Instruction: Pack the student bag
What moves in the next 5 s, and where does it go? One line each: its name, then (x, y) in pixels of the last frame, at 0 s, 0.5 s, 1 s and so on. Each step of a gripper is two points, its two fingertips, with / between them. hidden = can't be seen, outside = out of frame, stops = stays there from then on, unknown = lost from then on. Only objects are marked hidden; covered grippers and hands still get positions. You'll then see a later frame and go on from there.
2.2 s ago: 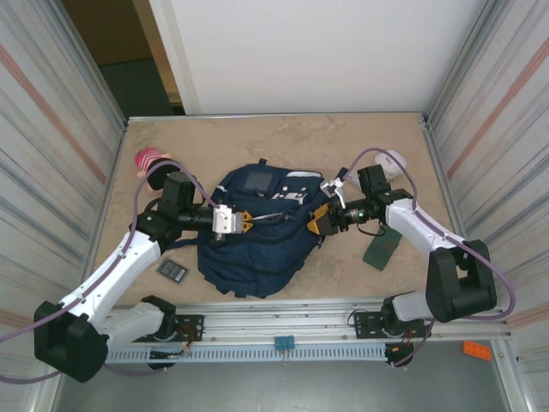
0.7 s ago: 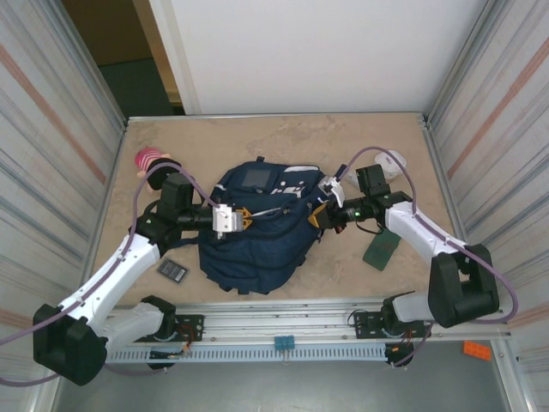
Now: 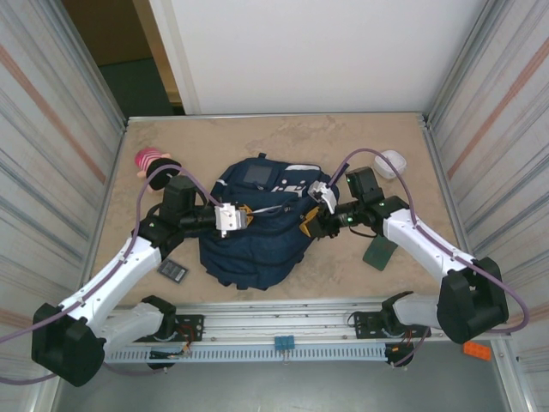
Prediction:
navy blue backpack: (262, 222) (262, 221) (264, 212) (255, 210) (255, 206) (258, 203) (259, 199) (256, 197) (260, 200) (263, 207) (261, 206)
robot's left gripper: (252, 212)/(252, 213) (254, 212)/(254, 213) (257, 202)/(257, 203) (257, 202)/(257, 203) (264, 193)/(265, 194) (270, 190)/(271, 191) (274, 186)/(275, 186) (277, 184)/(278, 184) (273, 184)/(273, 185) (276, 200)/(276, 201) (256, 179)/(266, 189)
robot's right gripper: (301, 227)/(302, 224) (301, 222)/(302, 221) (294, 222)/(294, 222) (300, 202)/(301, 202) (296, 209)/(296, 208) (294, 208)/(294, 208) (300, 195)/(300, 195) (290, 206)/(291, 206) (310, 197)/(322, 205) (288, 191)/(297, 201) (283, 194)/(284, 194)

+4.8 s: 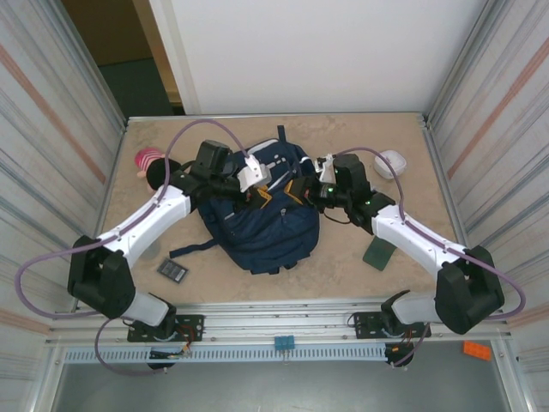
navy blue backpack: (262, 206) (259, 207) (258, 207) (257, 208) (259, 207) (265, 206) (272, 204) (274, 204) stops
robot's left gripper: (270, 191)/(271, 197) (254, 210)/(267, 214) (264, 230)/(279, 228) (270, 225)/(271, 225) (268, 224)/(281, 221) (268, 223)/(270, 223) (260, 228)/(261, 228) (261, 232)/(272, 231) (268, 239)/(283, 238) (274, 232)/(282, 232) (275, 231)/(276, 231)
robot's right gripper: (286, 190)/(286, 191) (278, 195)/(279, 196) (275, 198)/(275, 199) (275, 199)/(276, 199) (275, 199)/(276, 200) (275, 202)/(276, 203) (292, 194)/(292, 195) stops

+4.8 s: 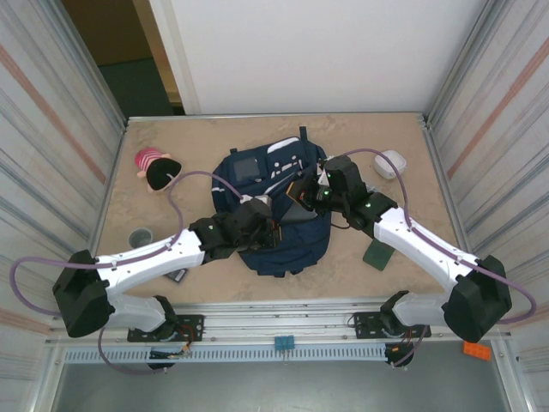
navy blue backpack: (274, 205) (283, 203) (288, 205) (292, 206) (294, 211) (290, 212) (287, 210) (280, 204) stops
robot's left gripper: (277, 231)/(278, 231) (262, 235)/(262, 235) (270, 231)/(271, 231) (260, 221)/(261, 221) (236, 198)/(237, 198) (211, 194)/(231, 187) (202, 202)/(223, 193) (198, 183)/(220, 174) (205, 208)/(225, 198) (213, 222)/(233, 212) (259, 186)/(281, 182)
robot's right gripper: (288, 192)/(288, 193) (307, 183)/(308, 184) (285, 197)/(294, 208) (294, 193)/(295, 193) (302, 173)/(303, 174) (293, 169)/(293, 170) (271, 163)/(272, 163) (270, 141)/(270, 141) (275, 203)/(287, 211) (324, 215)/(343, 227) (380, 211)/(406, 230)

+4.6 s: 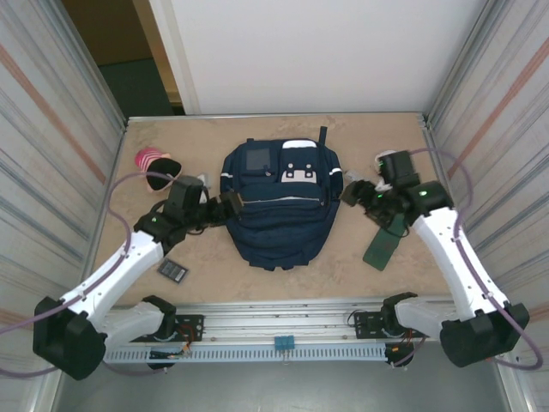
dark green notebook: (386, 241) (386, 241) (386, 241) (383, 233) (379, 220) (375, 206) (371, 205) (334, 202) (306, 202) (284, 203) (273, 202)
robot's left gripper: (219, 210)/(239, 200) (263, 189)/(285, 186) (274, 187)/(295, 184) (274, 184)/(294, 181) (271, 180)/(284, 198) (276, 201)/(282, 226) (279, 207)/(280, 208) (271, 176)/(272, 177) (273, 160)/(274, 160) (272, 156)/(272, 157) (271, 156)/(271, 156)
robot's right gripper: (345, 201)/(366, 215) (376, 218)/(403, 237) (375, 230)/(402, 246) (377, 236)/(396, 246) (377, 201)/(392, 214) (369, 199)/(381, 212) (366, 199)/(378, 211) (326, 203)/(342, 197) (288, 215)/(293, 192) (286, 215)/(286, 190) (289, 214)/(299, 196)

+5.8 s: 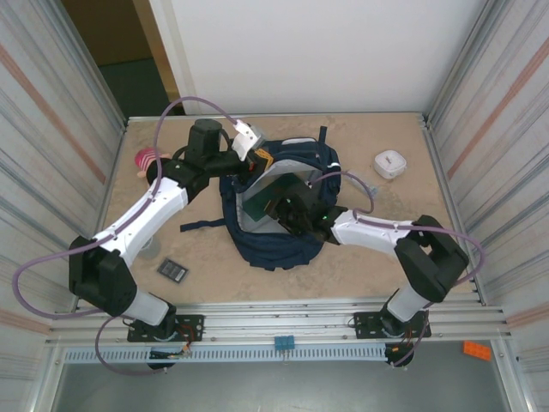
navy blue backpack: (281, 202) (278, 203) (272, 199) stops
dark green notebook: (273, 197) (267, 192) (254, 185) stops
robot's left gripper: (270, 156)/(271, 156) (271, 156)/(271, 156) (268, 154)/(269, 154) (258, 158)/(258, 159) (259, 161)/(259, 162) (251, 157)/(267, 174) (262, 165)/(264, 166) (256, 162)/(258, 164) (258, 166)/(260, 168) (253, 163)/(255, 165) (252, 162)/(254, 164)
robot's right gripper: (269, 210)/(281, 220) (268, 191)/(275, 198) (253, 184)/(265, 191) (263, 194)/(279, 202) (280, 156)/(289, 164) (275, 156)/(281, 161) (277, 156)/(286, 165) (333, 169)/(352, 177) (348, 181)/(372, 184) (347, 182)/(370, 178) (347, 187)/(367, 183)

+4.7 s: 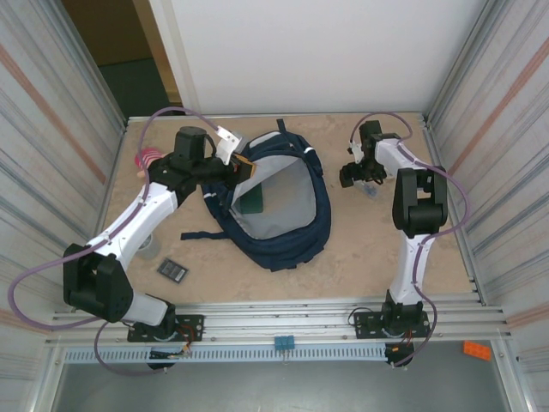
clear plastic pencil case: (361, 183) (361, 184) (363, 187) (366, 195) (366, 197) (366, 197) (368, 198) (337, 196) (296, 214) (279, 201) (269, 197)
robot's right gripper: (348, 184)/(370, 179) (346, 191)/(366, 188) (346, 189)/(367, 188) (345, 207)/(365, 208) (356, 199)/(379, 203) (359, 202)/(378, 205) (361, 203)/(372, 205) (334, 190)/(345, 194) (288, 217)/(298, 221) (271, 199)/(281, 205) (280, 192)/(293, 202)

